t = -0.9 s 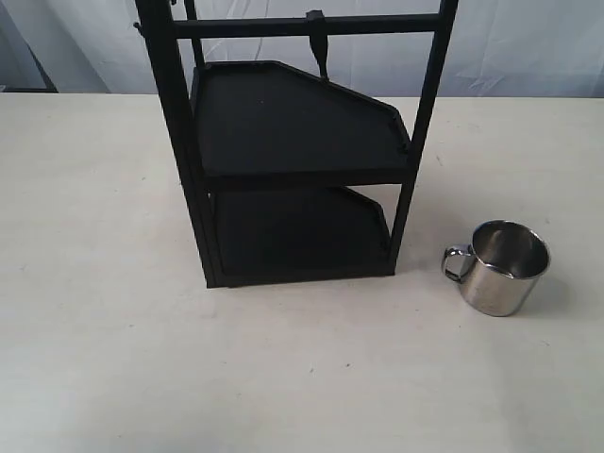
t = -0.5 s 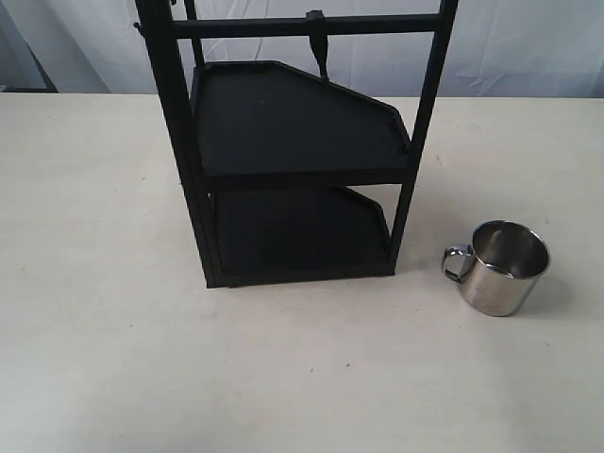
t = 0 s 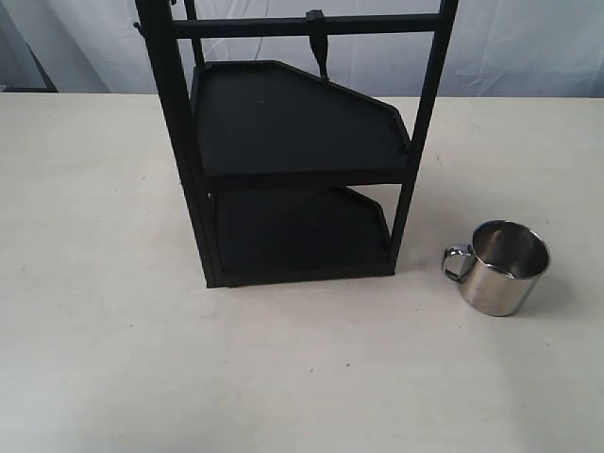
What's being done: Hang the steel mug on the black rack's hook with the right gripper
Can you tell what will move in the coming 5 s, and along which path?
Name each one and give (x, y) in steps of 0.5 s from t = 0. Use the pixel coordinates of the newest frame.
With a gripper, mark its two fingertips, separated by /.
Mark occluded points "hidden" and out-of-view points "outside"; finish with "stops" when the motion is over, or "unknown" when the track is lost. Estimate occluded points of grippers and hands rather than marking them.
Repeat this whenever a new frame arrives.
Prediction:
steel mug: (501, 268) (501, 268) (499, 265) (498, 261) (470, 233) (405, 167) (372, 142) (359, 145) (348, 147) (339, 147) (331, 147)
right gripper with orange fingers: outside (549, 184)/(559, 191) (541, 208)/(551, 217) (533, 232)/(543, 243) (507, 224)/(517, 240) (454, 170)/(466, 193) (423, 152)/(434, 177) (406, 158)/(415, 182) (398, 163)/(405, 184) (425, 163)/(431, 179) (453, 163)/(457, 175)

